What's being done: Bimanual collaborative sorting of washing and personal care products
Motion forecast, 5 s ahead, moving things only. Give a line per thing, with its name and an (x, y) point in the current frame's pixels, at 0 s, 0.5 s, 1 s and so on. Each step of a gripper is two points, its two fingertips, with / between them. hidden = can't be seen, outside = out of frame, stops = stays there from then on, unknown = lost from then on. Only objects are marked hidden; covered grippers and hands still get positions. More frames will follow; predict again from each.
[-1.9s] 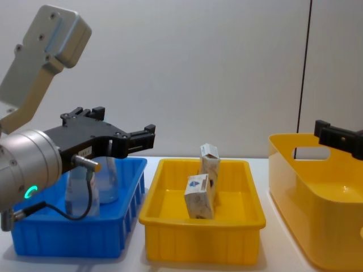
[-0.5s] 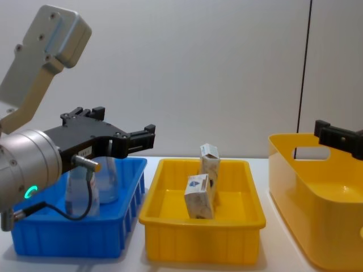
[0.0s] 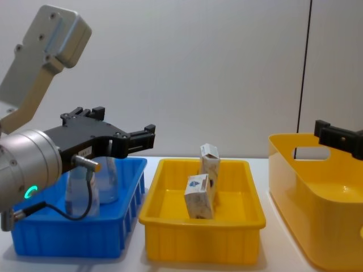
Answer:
right gripper: (319, 130)/(362, 124) (319, 129)/(362, 123) (307, 128)/(358, 121) (278, 129)/(328, 124) (253, 134)/(301, 132) (235, 145)/(281, 143) (222, 157)/(267, 152) (209, 169)/(253, 161) (196, 174)/(239, 164) (185, 167)/(228, 156) (176, 171)/(217, 160)

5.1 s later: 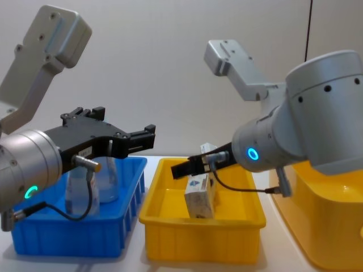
white soap box: (200, 198) (200, 198) (200, 198) (198, 198) (201, 190) (218, 157) (263, 132) (322, 122) (355, 177) (337, 205) (335, 205)
left gripper: (100, 114)/(151, 136) (100, 114)/(151, 136) (100, 114)/(151, 136) (100, 114)/(151, 136) (100, 114)/(151, 136) (100, 114)/(151, 136) (100, 114)/(151, 136) (100, 114)/(151, 136) (100, 114)/(151, 136) (100, 114)/(151, 136) (91, 116)/(143, 137)
right gripper: (174, 172)/(216, 161) (169, 191)/(210, 179) (175, 198)/(209, 186) (184, 200)/(206, 191) (195, 189)/(210, 182) (213, 156)/(229, 151) (258, 132)/(274, 127) (319, 119)/(335, 115) (351, 141)/(362, 135) (345, 142)/(362, 138) (337, 125)/(362, 120)

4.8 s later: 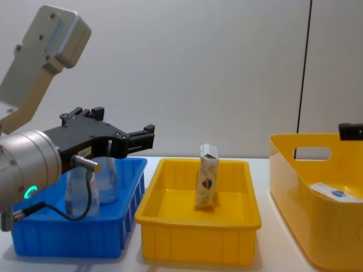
blue and white tube with red logo: (83, 180) (83, 180) (83, 180) (83, 180) (83, 180) (81, 180) (80, 174) (90, 148) (113, 116) (154, 88) (200, 71)
left gripper: (99, 114)/(150, 136) (78, 119)/(132, 138) (68, 135)/(121, 150) (62, 149)/(112, 159) (68, 158)/(104, 165) (80, 164)/(94, 166) (83, 157)/(93, 159) (91, 128)/(101, 130) (112, 95)/(121, 97) (151, 66)/(161, 68) (198, 49)/(208, 50)
right gripper: (341, 132)/(362, 128) (331, 114)/(362, 108) (328, 113)/(362, 105) (326, 112)/(362, 103) stops

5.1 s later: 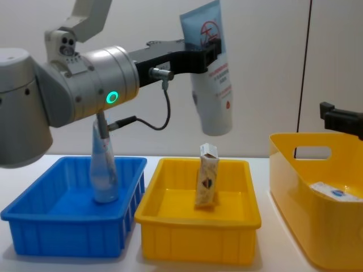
blue and white tube with red logo: (209, 68) (222, 65) (227, 63) (228, 63) (229, 63) (227, 63) (228, 63) (254, 62) (298, 90) (336, 121) (348, 162)
left gripper: (208, 46)/(217, 48) (222, 43)/(232, 43) (227, 41)/(236, 42) (228, 41)/(238, 41) (229, 41)/(238, 41) (229, 41)/(238, 41) (218, 39)/(248, 42) (207, 36)/(256, 44) stops
right gripper: (324, 112)/(362, 101) (306, 108)/(357, 89) (279, 101)/(326, 80) (252, 99)/(295, 76) (234, 99)/(272, 78) (222, 92)/(248, 80) (225, 87)/(242, 80) (250, 84)/(267, 78) (297, 92)/(319, 85) (337, 100)/(361, 92) (352, 109)/(362, 100)

